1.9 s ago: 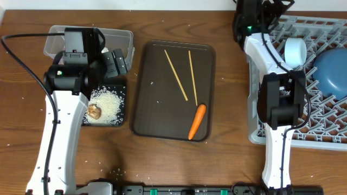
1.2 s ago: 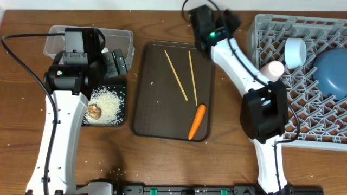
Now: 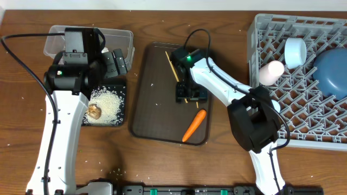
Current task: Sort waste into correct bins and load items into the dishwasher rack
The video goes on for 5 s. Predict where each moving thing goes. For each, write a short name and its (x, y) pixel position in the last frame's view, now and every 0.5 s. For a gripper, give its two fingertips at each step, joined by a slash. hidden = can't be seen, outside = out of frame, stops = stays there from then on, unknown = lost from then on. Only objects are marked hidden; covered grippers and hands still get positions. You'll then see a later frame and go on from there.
wooden chopstick: (194, 80) (194, 80) (194, 80) (197, 81) (200, 80) (233, 57) (261, 67) (286, 87) (296, 98) (293, 104) (287, 107)
robot's right gripper: (182, 102)/(197, 103) (186, 76)/(195, 75) (188, 75)/(195, 74) (192, 74)/(192, 74) (199, 74)/(199, 74) (233, 45)/(233, 45) (290, 66)/(290, 66) (296, 79)/(296, 79) (295, 91)/(295, 91) (295, 88)/(321, 96) (266, 65)/(281, 68)

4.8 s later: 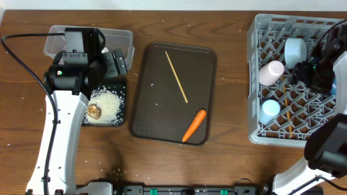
wooden chopstick: (176, 77) (176, 77) (176, 77) (176, 78) (178, 77) (182, 75) (234, 61) (269, 58) (279, 71) (289, 85) (294, 93)
robot's right gripper: (288, 81)/(307, 88) (204, 48)/(221, 44) (171, 75)/(183, 70) (178, 79)/(183, 77) (175, 82)/(175, 82) (184, 77)/(184, 77) (222, 60)/(222, 60) (287, 67)/(287, 67) (299, 92)/(299, 92) (299, 93)/(299, 93) (297, 94)/(297, 94)

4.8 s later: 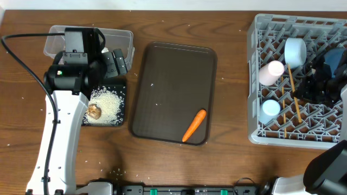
wooden chopstick: (294, 93) (292, 92) (290, 92) (288, 92) (286, 97) (284, 102) stops
robot's left gripper: (90, 66)/(118, 58) (90, 66)/(118, 58) (90, 66)/(118, 58) (91, 66)/(119, 58) (91, 66)/(119, 58) (91, 66)/(120, 58) (100, 65)/(127, 59) (166, 86)/(190, 96) (182, 102)/(203, 116) (183, 110)/(202, 124) (181, 118)/(199, 131)
robot's right gripper: (295, 94)/(295, 94) (296, 94)/(301, 96) (291, 91)/(308, 98) (272, 91)/(283, 94) (273, 106)/(284, 110) (282, 114)/(295, 119) (270, 90)/(283, 93) (255, 75)/(273, 77) (262, 76)/(281, 79) stops

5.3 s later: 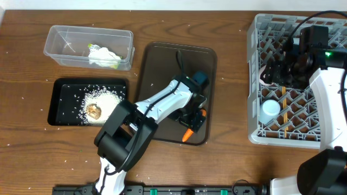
orange carrot: (195, 125) (195, 125) (195, 125) (196, 120) (178, 101) (132, 84) (107, 92) (108, 102) stops
robot's left gripper: (177, 120)/(195, 130) (182, 116)/(196, 125) (190, 121)/(200, 130) (193, 121)/(197, 124) (183, 94)/(187, 97) (117, 80)/(122, 80) (107, 95)/(111, 94) (100, 104)/(114, 102) (90, 84)/(106, 80) (75, 70)/(102, 57) (76, 70)/(102, 57)
robot's right gripper: (262, 77)/(281, 80) (262, 77)/(281, 81) (262, 79)/(280, 83) (262, 81)/(280, 84) (261, 81)/(281, 85) (261, 81)/(281, 85) (261, 81)/(281, 85) (261, 81)/(281, 85) (260, 78)/(276, 80) (289, 51)/(331, 47) (299, 79)/outside

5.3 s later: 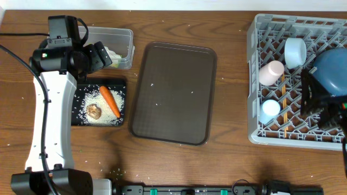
robot's left gripper: (75, 70)/(101, 57) (75, 70)/(101, 57) (76, 70)/(101, 57) (76, 70)/(101, 57) (76, 70)/(101, 57) (76, 70)/(101, 57) (86, 66)/(113, 61) (92, 103)/(120, 102) (94, 111)/(122, 110) (91, 110)/(120, 109) (91, 110)/(120, 109)
robot's right gripper: (304, 67)/outside (277, 82)/(318, 77) (260, 106)/(292, 104) (257, 111)/(287, 109) stops

